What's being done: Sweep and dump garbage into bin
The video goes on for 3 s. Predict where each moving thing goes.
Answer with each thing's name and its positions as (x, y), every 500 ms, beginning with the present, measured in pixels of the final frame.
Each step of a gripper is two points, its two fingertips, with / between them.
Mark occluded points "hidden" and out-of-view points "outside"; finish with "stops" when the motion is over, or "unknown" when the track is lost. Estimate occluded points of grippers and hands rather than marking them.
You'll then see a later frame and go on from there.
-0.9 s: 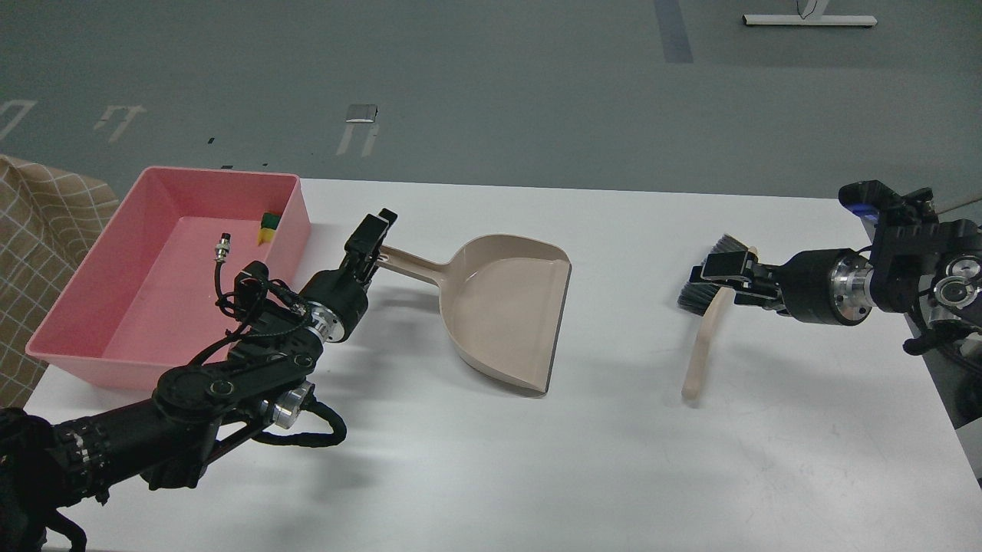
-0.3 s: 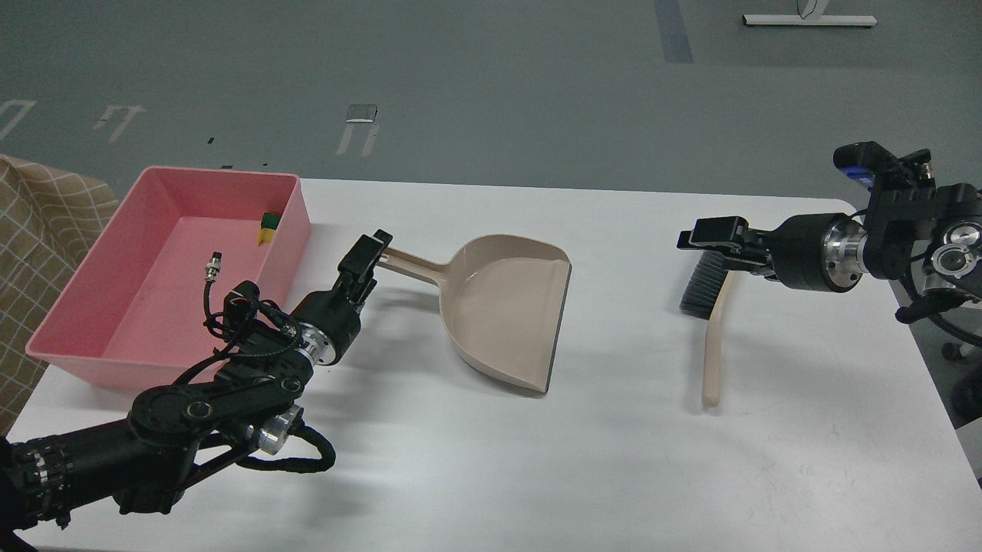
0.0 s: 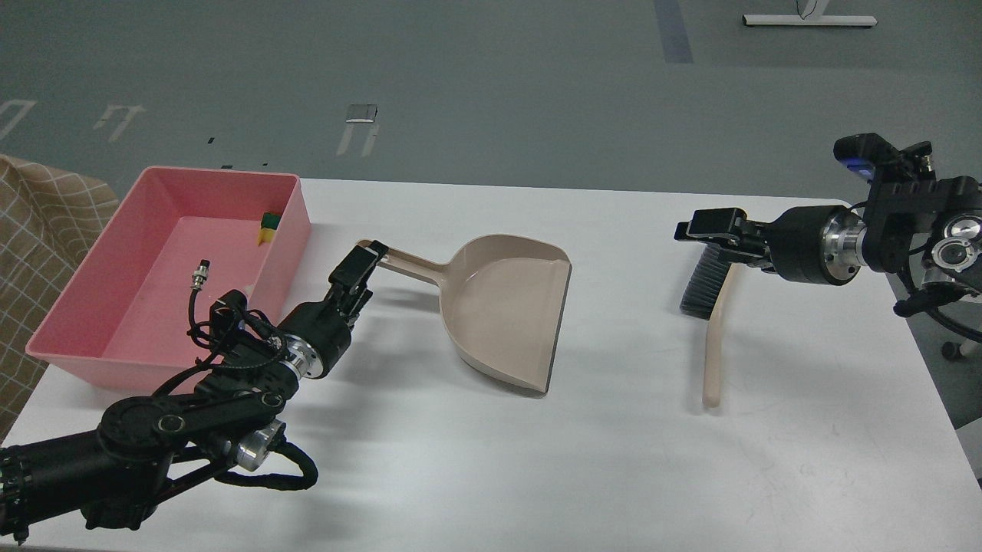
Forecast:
robot's left gripper: (384, 246)/(372, 288) (385, 234)/(377, 280) (387, 117)/(387, 171) outside/(358, 32) outside outside/(390, 0) unknown
robot's right gripper: (678, 232)/(717, 254) (664, 190)/(706, 217) (667, 67)/(697, 115) outside/(709, 18) outside outside/(711, 20) unknown

